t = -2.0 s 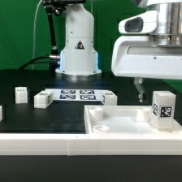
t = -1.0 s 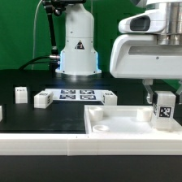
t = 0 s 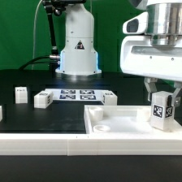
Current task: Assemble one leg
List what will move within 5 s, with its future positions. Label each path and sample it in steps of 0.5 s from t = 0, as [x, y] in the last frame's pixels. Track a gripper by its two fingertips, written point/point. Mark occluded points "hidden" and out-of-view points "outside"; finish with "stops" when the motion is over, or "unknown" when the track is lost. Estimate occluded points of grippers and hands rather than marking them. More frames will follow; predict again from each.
white square tabletop: [128, 121] [128, 121] [128, 121] [128, 121] [128, 121] [128, 121] [128, 121] [125, 121] [124, 121] [127, 121] [128, 121]
gripper: [158, 102]/[171, 105] [163, 102]/[169, 105] [157, 100]/[174, 107] [153, 102]/outside [148, 103]/outside [148, 102]/outside [145, 103]/[179, 104] [154, 103]/[170, 104] [154, 103]/[171, 105] [155, 103]/[170, 106] [159, 103]/[167, 107]

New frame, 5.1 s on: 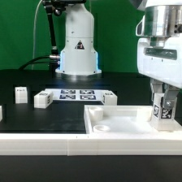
gripper: [160, 103]/[166, 107] [154, 102]/[171, 109] [154, 102]/outside [151, 103]/outside [148, 104]/outside [157, 105]/[173, 106] [154, 105]/[170, 107] [155, 105]/[170, 108] [158, 104]/[166, 108] [155, 103]/[168, 110] [152, 103]/[180, 109]

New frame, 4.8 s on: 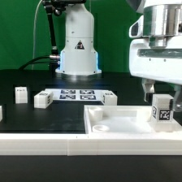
gripper: [153, 103]/[177, 109] [151, 103]/outside [147, 104]/outside [146, 104]/outside [157, 105]/[173, 106] [155, 105]/[171, 107] [154, 104]/[165, 107] [156, 104]/[162, 107] [151, 102]/[169, 109] [145, 102]/[177, 109] [145, 103]/[180, 108]

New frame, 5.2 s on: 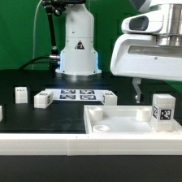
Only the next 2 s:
white table leg with tags: [163, 113] [162, 113] [159, 112] [152, 112] [147, 112]
white square tabletop: [127, 121] [126, 120] [124, 119] [120, 119] [117, 119]
gripper: [146, 103]/outside [148, 103]/[178, 106] [154, 104]/[170, 105] [149, 103]/[165, 106] [138, 102]/[161, 107]

